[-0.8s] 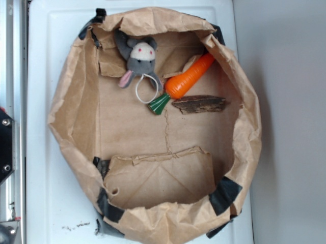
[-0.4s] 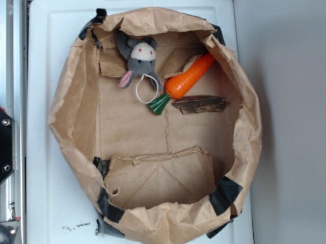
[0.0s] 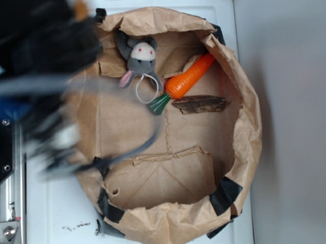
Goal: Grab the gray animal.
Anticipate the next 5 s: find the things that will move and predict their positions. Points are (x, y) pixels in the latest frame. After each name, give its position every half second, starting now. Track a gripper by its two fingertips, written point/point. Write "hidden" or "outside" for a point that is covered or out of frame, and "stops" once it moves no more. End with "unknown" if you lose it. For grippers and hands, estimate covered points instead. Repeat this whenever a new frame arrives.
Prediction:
gray plush bunny: (139, 58) (139, 58) (139, 58) (139, 58) (139, 58) (139, 58) (139, 58) (140, 59) (141, 59) (141, 66) (148, 72)
black robot gripper: (38, 84)/(68, 130) (128, 27)/(166, 66) (129, 30)/(170, 67) (119, 59)/(167, 90) (118, 57)/(172, 78) (116, 48)/(167, 67) (118, 47)/(166, 63) (123, 47)/(161, 59) (129, 47)/(156, 56) (133, 54)/(156, 63) (144, 59)/(165, 73)

